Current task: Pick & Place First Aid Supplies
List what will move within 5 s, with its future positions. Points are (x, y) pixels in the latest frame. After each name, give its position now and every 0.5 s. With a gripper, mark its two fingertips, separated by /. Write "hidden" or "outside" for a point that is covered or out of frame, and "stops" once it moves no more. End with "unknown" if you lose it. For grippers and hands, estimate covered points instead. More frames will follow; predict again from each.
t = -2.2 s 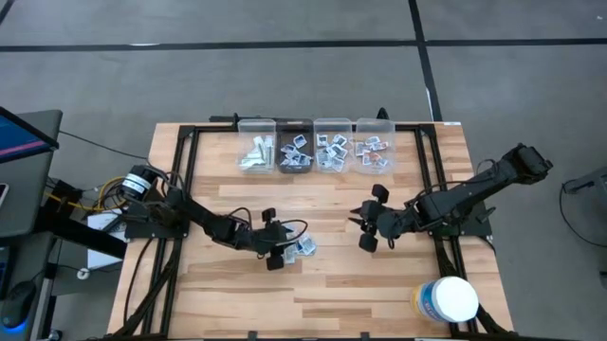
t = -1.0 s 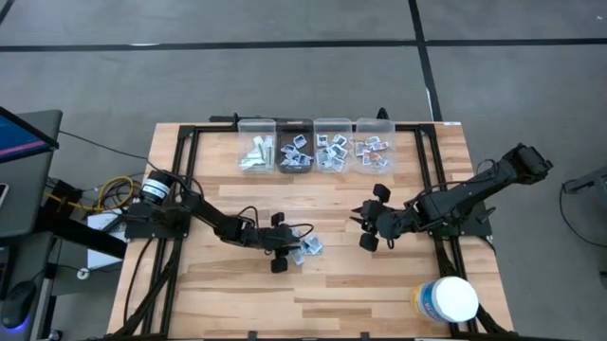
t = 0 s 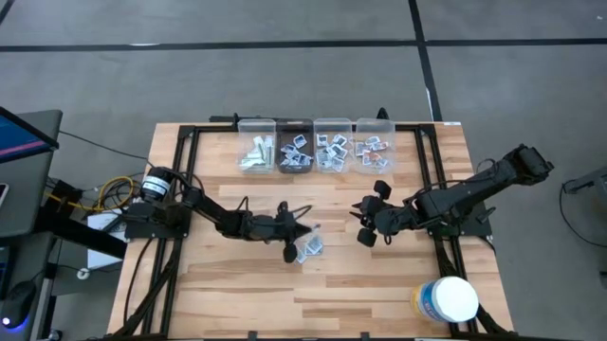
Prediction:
small blue-white packet: (316, 227) (307, 188) (298, 149) (292, 120) (295, 136) (298, 148) stops
robot's left gripper: (312, 231)/(312, 232) (314, 188)/(314, 188) (300, 136)/(301, 137) (289, 125)/(289, 125) (290, 127)/(290, 127) (289, 125)/(291, 130) (299, 159)/(300, 165) (290, 230)/(290, 235) (286, 241)/(286, 247) (288, 235)/(288, 241) (287, 235)/(288, 241)
robot's right gripper: (350, 213)/(352, 207) (348, 199)/(350, 194) (354, 169)/(358, 166) (359, 158)/(364, 156) (355, 153)/(359, 151) (349, 159)/(353, 157) (339, 185)/(342, 182) (329, 232)/(330, 227) (315, 240)/(316, 235) stops

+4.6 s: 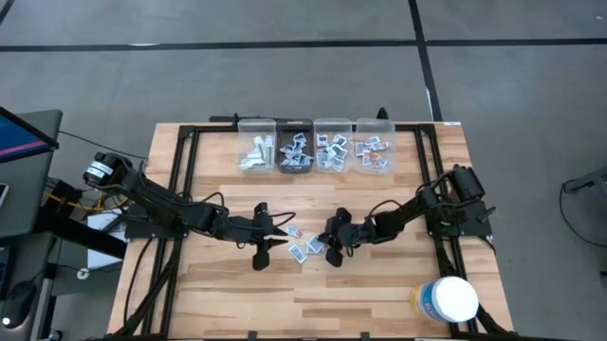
large blue-white packet: (315, 243) (313, 237) (319, 231) (327, 224) (331, 215) (316, 189) (326, 140) (334, 145) stops
robot's left gripper: (287, 235)/(288, 241) (287, 235)/(288, 241) (288, 235)/(288, 241) (300, 228)/(299, 234) (300, 226)/(300, 232) (300, 194)/(301, 200) (273, 127)/(276, 130) (264, 109)/(267, 112) (289, 103)/(292, 107) (301, 122)/(302, 126) (314, 146)/(315, 151)
robot's right gripper: (318, 240)/(319, 238) (316, 236)/(316, 236) (321, 228)/(321, 228) (335, 216)/(335, 216) (331, 211)/(331, 211) (317, 190)/(317, 190) (330, 137)/(330, 137) (333, 140)/(335, 139) (327, 154)/(330, 148) (326, 179)/(325, 175) (331, 216)/(329, 211)

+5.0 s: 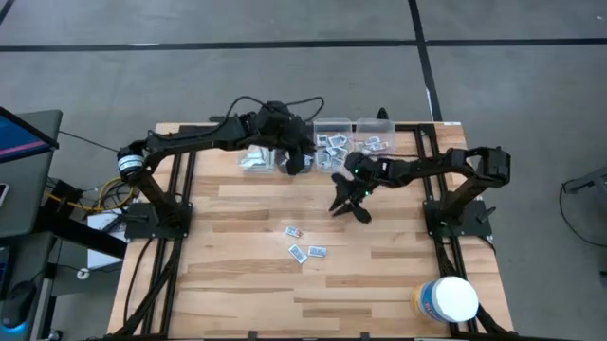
light blue wipe packet: (317, 251) (317, 251) (317, 251) (318, 250) (317, 243) (311, 230) (316, 224) hidden hidden hidden hidden
robot's left gripper: (314, 146)/(315, 151) (322, 173)/(322, 178) (297, 205)/(297, 210) (282, 212)/(282, 217) (271, 211)/(271, 217) (266, 214)/(268, 219) (271, 217)/(272, 222) stops
robot's right gripper: (331, 216)/(329, 211) (341, 245)/(337, 241) (329, 252)/(325, 248) (326, 251)/(323, 247) (327, 246)/(326, 246) (316, 232)/(316, 232) (318, 224)/(318, 224) (340, 168)/(340, 168) (364, 145)/(364, 145) (371, 143)/(371, 142) (349, 162)/(351, 158)

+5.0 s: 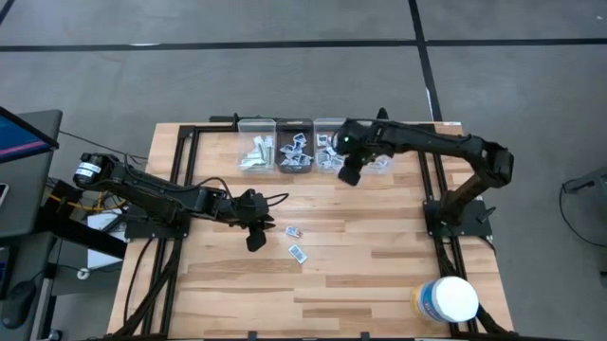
white packet with red mark: (293, 232) (293, 232) (294, 231) (295, 230) (296, 229) (297, 228) (299, 229) (302, 229) (303, 218) (303, 210) (304, 209)
robot's left gripper: (273, 220)/(274, 225) (280, 220)/(281, 226) (288, 226)/(287, 232) (286, 226)/(287, 235) (289, 232)/(289, 232) (296, 228)/(296, 230) (298, 229)/(298, 235) (297, 235)/(297, 235) (303, 215)/(303, 215) (302, 209)/(302, 209) (302, 207)/(302, 207)
robot's right gripper: (349, 162)/(351, 158) (321, 201)/(321, 196) (323, 221)/(322, 216) (324, 221)/(323, 216) (324, 221)/(323, 216) (323, 221)/(322, 216) (323, 221)/(322, 215) (323, 221)/(322, 216) (322, 223)/(321, 218) (316, 213)/(315, 208) (312, 212)/(311, 208)

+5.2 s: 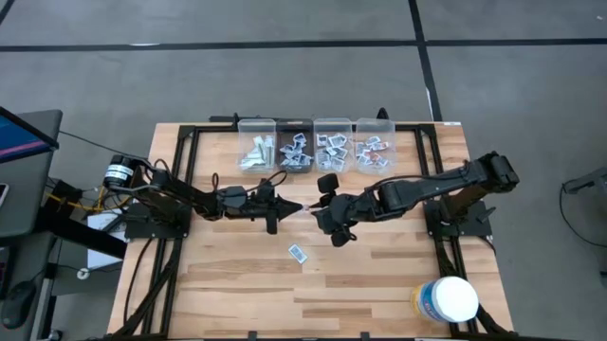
white packet with red mark: (304, 208) (304, 208) (303, 207) hidden hidden hidden hidden (365, 159) stops
light blue wipe packet: (298, 253) (298, 253) (298, 253) (298, 253) (298, 253) (298, 253) (298, 253) (298, 253) (300, 255) (302, 257) (305, 238)
robot's left gripper: (302, 207)/(302, 207) (302, 206)/(302, 206) (301, 201)/(302, 205) (295, 205)/(295, 216) (299, 218)/(299, 226) (299, 218)/(299, 227) (296, 223)/(296, 231) (295, 245)/(295, 253) (302, 258)/(300, 266) (301, 260)/(301, 260) (310, 242)/(310, 242)
robot's right gripper: (312, 211)/(310, 206) (310, 207)/(310, 206) (310, 206)/(310, 205) (351, 160)/(351, 160) (378, 147)/(379, 146) (370, 155)/(376, 148) (357, 192)/(364, 185) (356, 247)/(360, 239) (350, 249)/(354, 241) (349, 255)/(352, 246) (346, 254)/(350, 246)

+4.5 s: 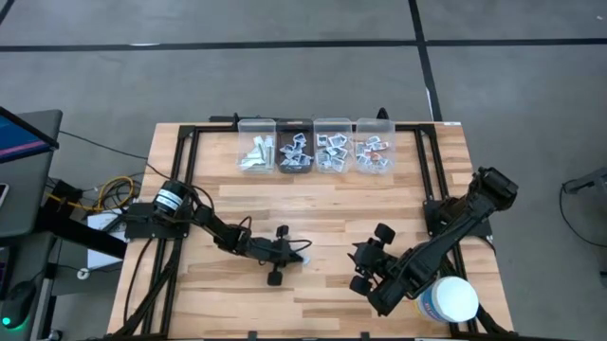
light blue wipe packet: (302, 257) (305, 238) (309, 220) (310, 221) (309, 226) (310, 230) (308, 235) hidden hidden hidden hidden
robot's left gripper: (301, 260)/(301, 260) (310, 242)/(310, 242) (310, 218)/(310, 219) (310, 220)/(310, 220) (309, 228)/(309, 228) (309, 229)/(309, 230) (309, 228)/(309, 228) (308, 214)/(309, 217) (280, 197)/(280, 199) (247, 195)/(247, 197) (247, 202)/(247, 204)
robot's right gripper: (349, 255)/(352, 246) (346, 254)/(350, 246) (334, 247)/(337, 239) (322, 239)/(323, 230) (316, 232)/(317, 223) (313, 226)/(314, 217) (311, 234)/(311, 233) (328, 212)/(328, 212) (352, 168)/(352, 168) (372, 146)/(372, 146) (369, 150)/(375, 146)

